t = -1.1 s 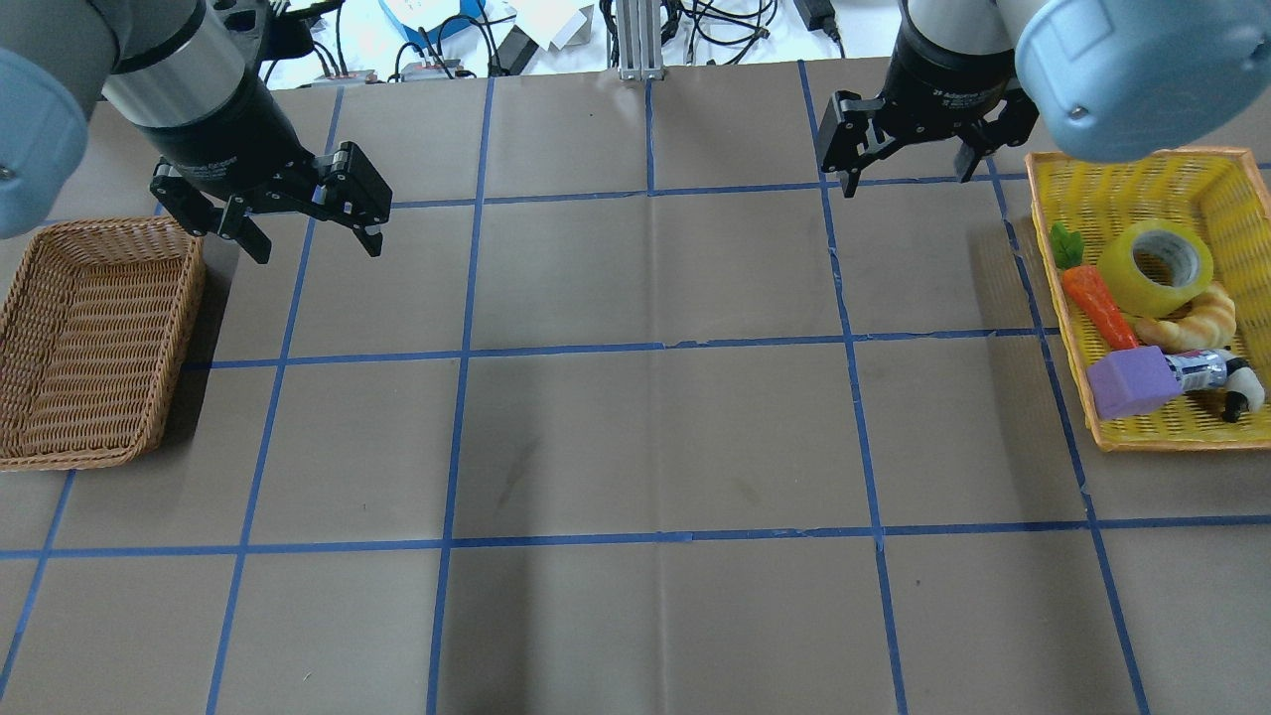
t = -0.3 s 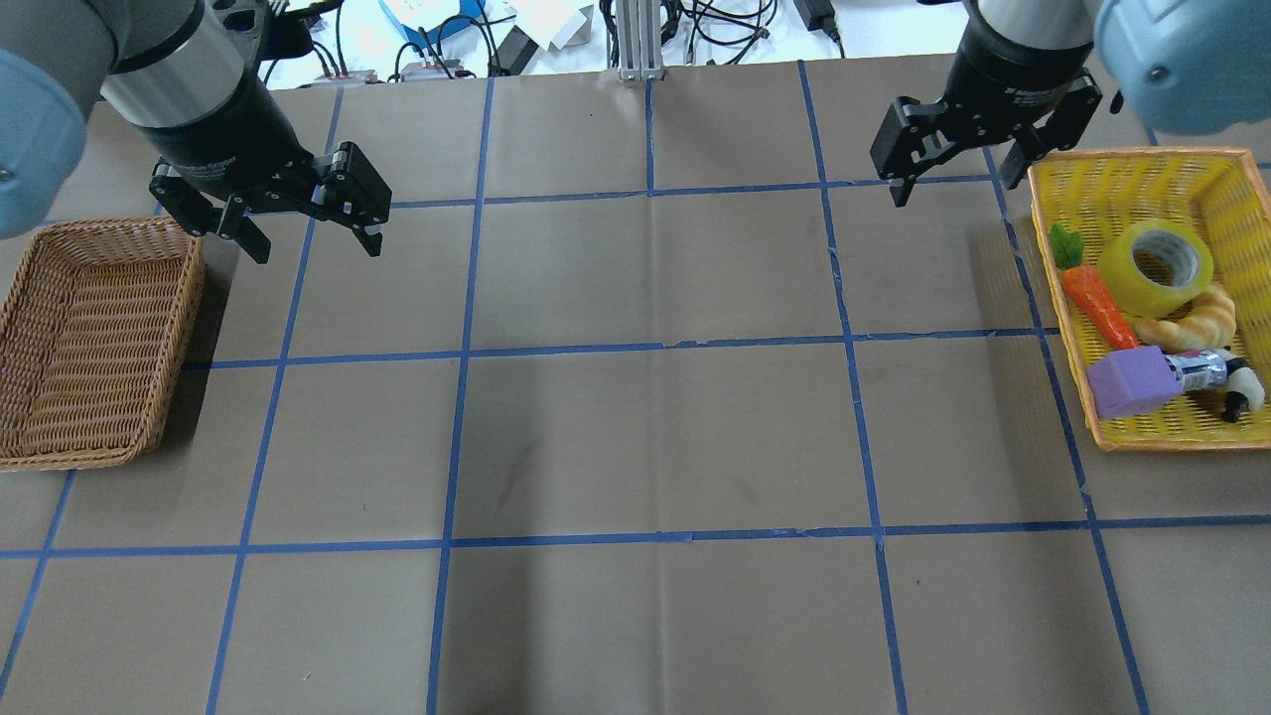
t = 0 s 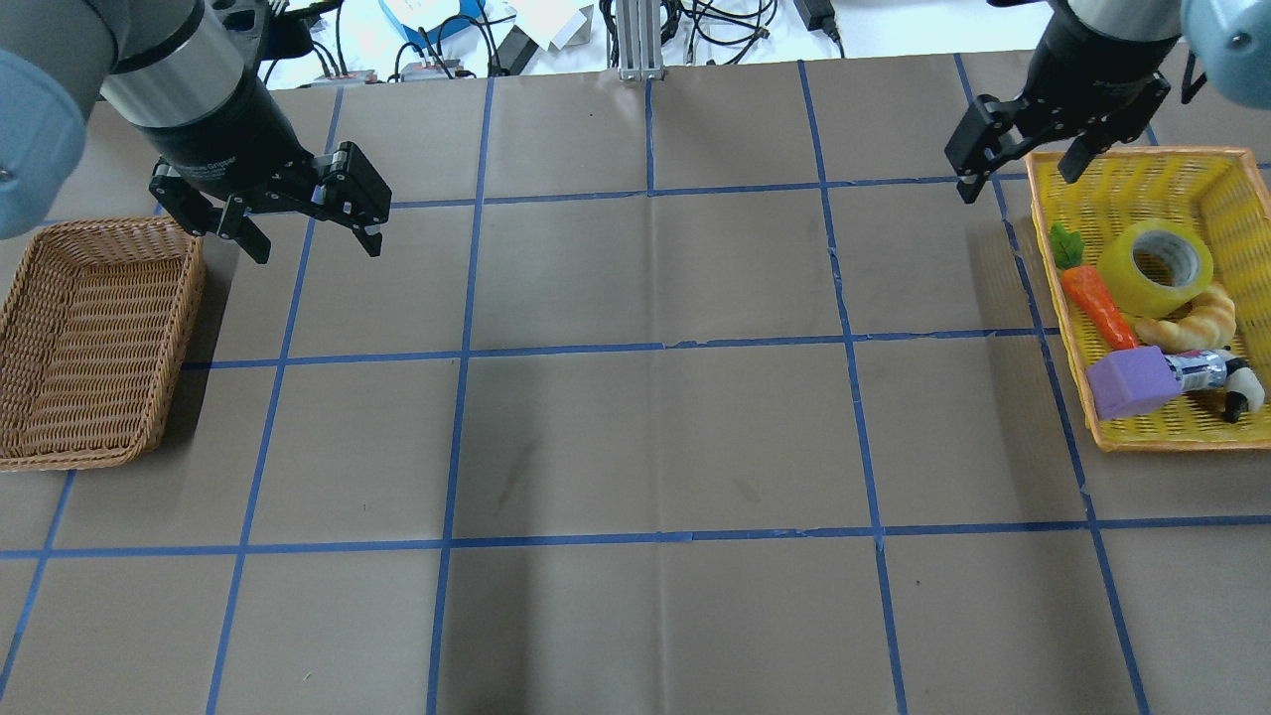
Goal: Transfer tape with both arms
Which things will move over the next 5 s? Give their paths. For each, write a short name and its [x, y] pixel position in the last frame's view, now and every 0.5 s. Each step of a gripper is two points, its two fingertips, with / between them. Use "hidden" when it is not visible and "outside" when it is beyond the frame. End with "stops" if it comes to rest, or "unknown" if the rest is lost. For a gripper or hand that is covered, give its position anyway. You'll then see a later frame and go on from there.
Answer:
yellow tape roll: [1156, 266] [1156, 266] [1156, 266] [1156, 266] [1175, 266] [1196, 266] [995, 282] [785, 317] [669, 379] [657, 390] [657, 391]
robot's left gripper: [271, 255]/[374, 248] [271, 255]/[374, 248] [272, 256]/[374, 249] [272, 256]/[374, 249] [272, 256]/[374, 249] [272, 256]/[374, 249] [271, 255]/[374, 249] [271, 255]/[373, 249] [271, 256]/[373, 249] [319, 282]/[415, 269] [483, 336]/[564, 318]
robot's right gripper: [969, 194]/[1062, 176] [1100, 211]/[1171, 188] [1137, 268]/[1188, 239] [1120, 319]/[1166, 291] [1133, 317]/[1155, 305] [1159, 288]/[1173, 281] [1003, 254]/[1020, 249] [715, 319]/[733, 318] [607, 363]/[651, 364] [663, 275]/[744, 272] [809, 199]/[904, 200]

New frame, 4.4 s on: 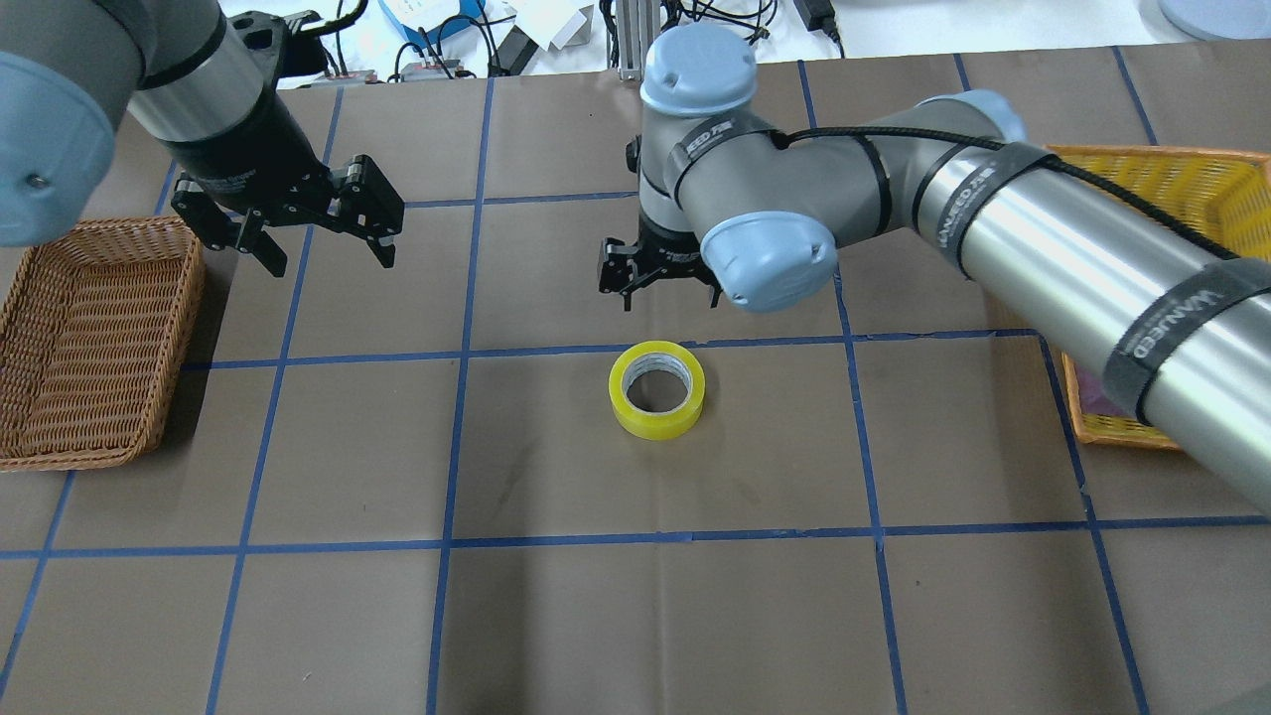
yellow tape roll: [657, 389] [657, 391] [657, 393] [661, 387] [618, 352] [477, 317] [266, 298] [103, 290] [103, 314] [103, 339] [103, 340]
robot's left gripper: [290, 269]/[390, 260] [441, 321]/[526, 303] [579, 366]/[649, 351] [610, 390]/[644, 386] [601, 373]/[618, 371] [424, 303]/[442, 302] [181, 278]/[199, 276] [40, 298]/[56, 300] [46, 325]/[67, 329] [8, 291]/[68, 298] [132, 259]/[224, 250]
robot's right gripper: [632, 304]/[710, 302] [777, 206]/[869, 206] [845, 207]/[943, 209] [850, 215]/[948, 216] stops

